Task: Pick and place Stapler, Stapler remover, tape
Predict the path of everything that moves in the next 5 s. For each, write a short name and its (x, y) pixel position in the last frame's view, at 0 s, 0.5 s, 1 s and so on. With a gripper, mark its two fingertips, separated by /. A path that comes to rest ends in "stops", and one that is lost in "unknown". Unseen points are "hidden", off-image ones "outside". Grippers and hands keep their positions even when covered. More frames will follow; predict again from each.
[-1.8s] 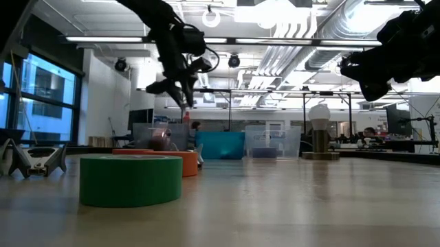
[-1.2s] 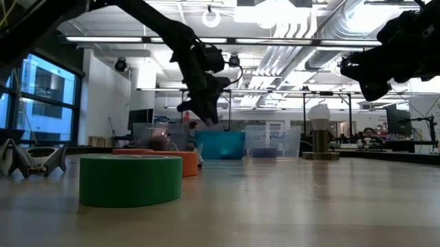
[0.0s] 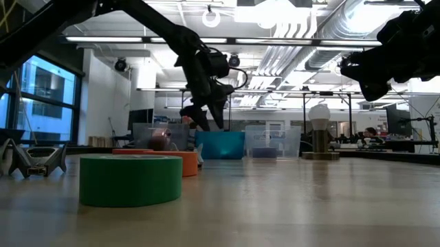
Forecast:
red tape roll: (133, 158) (133, 158) (133, 158) (133, 158) (133, 158) (133, 158) (133, 158) (133, 158) (128, 158) (121, 157) (138, 136)
robot's left gripper: (209, 125)/(221, 120) (204, 116)/(221, 107) (185, 105)/(201, 98) (167, 96)/(182, 89) (147, 82)/(161, 77) (112, 96)/(129, 90) (108, 129)/(127, 123) (111, 147)/(132, 142) (108, 153)/(125, 152) (108, 153)/(112, 153) (126, 136)/(127, 136)

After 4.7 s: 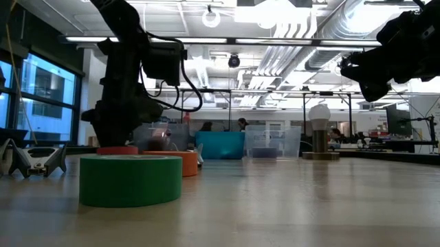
red tape roll: (118, 156) (151, 123) (183, 94) (197, 92) (195, 88) (207, 83) (226, 74) (245, 64) (259, 51) (273, 23) (274, 17)
robot's left gripper: (108, 153)/(110, 153) (149, 121)/(150, 120) (179, 93)/(180, 92) (192, 90)/(194, 89) (189, 86)/(190, 86) (203, 83)/(204, 82) (222, 75)/(224, 74) (241, 63)/(244, 62) (256, 48)/(257, 47) (274, 20)/(275, 18) (276, 14)/(277, 12)
robot's right gripper: (351, 62)/(342, 72) (351, 62)/(342, 72) (351, 62)/(342, 72) (351, 62)/(342, 72) (351, 62)/(342, 72) (351, 62)/(342, 72) (351, 62)/(342, 72) (358, 45)/(347, 60) (321, 29)/(319, 40) (290, 10)/(288, 21) outside/(275, 11)

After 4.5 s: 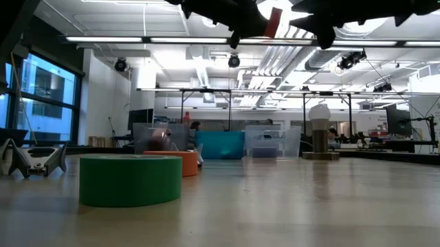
red tape roll: (273, 23) (274, 17) (276, 12) (277, 13) (280, 25) (284, 36) (282, 60) (276, 98) (273, 123) (267, 130) (264, 131)
robot's left gripper: (274, 20)/(275, 18) (276, 14)/(277, 12) (278, 10)/(279, 8) (278, 9)/(279, 7) (272, 20)/(276, 12) (230, 25)/(240, 15) (196, 38)/(206, 32) (186, 50)/(193, 46) (174, 58)/(180, 55) (172, 59)/(178, 56) (171, 60)/(176, 57)
robot's right gripper: (290, 10)/(288, 21) outside/(275, 11) outside/(268, 6) outside/(272, 1) (273, 9)/(273, 11) (276, 30)/(276, 32) (273, 56)/(273, 58) (264, 97)/(265, 98) (269, 129)/(270, 129) (258, 126)/(259, 126) (256, 137)/(257, 138)

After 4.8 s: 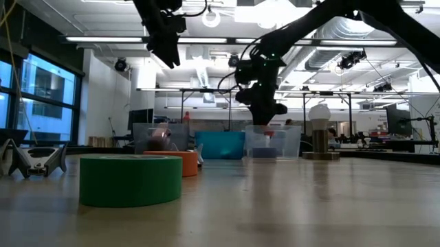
red tape roll: (264, 130) (263, 132) (262, 134) (261, 135) (261, 136) (262, 138) (262, 142) stops
robot's left gripper: (171, 60)/(176, 57) (170, 60)/(176, 57) (170, 60)/(176, 57) (170, 60)/(176, 57) (171, 60)/(176, 57) (171, 60)/(176, 57) (171, 60)/(176, 57) (171, 60)/(176, 57) (171, 60)/(176, 57) (166, 44)/(171, 39) (145, 33)/(151, 25)
robot's right gripper: (257, 132)/(258, 133) (255, 139)/(256, 139) (256, 139)/(257, 140) (254, 139)/(256, 140) (254, 139)/(257, 140) (255, 139)/(260, 140) (256, 140)/(263, 140) (257, 140)/(264, 140) (254, 121)/(261, 123) (246, 103)/(252, 105) (242, 84)/(248, 87)

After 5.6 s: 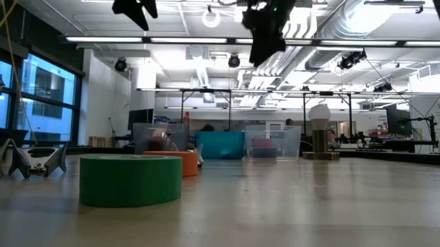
orange tape roll: (170, 164) (170, 164) (170, 164) (170, 164) (170, 164) (180, 132) (192, 93) (204, 53) hidden hidden hidden
robot's left gripper: (146, 20)/(154, 7) (154, 32)/(166, 22) (159, 66)/(177, 59) (155, 99)/(179, 94) (147, 141)/(172, 144) (144, 161)/(160, 162) (152, 152)/(155, 152) (189, 61)/(192, 60) (213, 4)/(214, 4) outside outside
robot's right gripper: (251, 64)/(255, 68) (269, 27)/(271, 32) (296, 11)/(297, 16) (300, 7)/(301, 12) (301, 7)/(302, 12) (301, 7)/(302, 12) (301, 7)/(302, 12) (297, 4)/(298, 9) outside/(289, 0) outside outside

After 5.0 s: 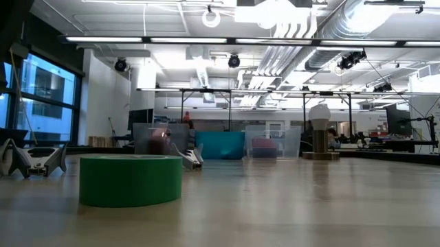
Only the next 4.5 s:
orange tape roll: hidden hidden hidden hidden hidden (264, 64) (262, 104) (266, 122) (267, 130) (268, 138)
robot's left gripper: outside outside outside outside outside outside (182, 2)/(187, 3) stops
robot's right gripper: outside outside outside outside outside (256, 66)/(257, 67) (258, 111)/(259, 111) (263, 129)/(264, 129) (256, 131)/(258, 131) (261, 139)/(263, 139)

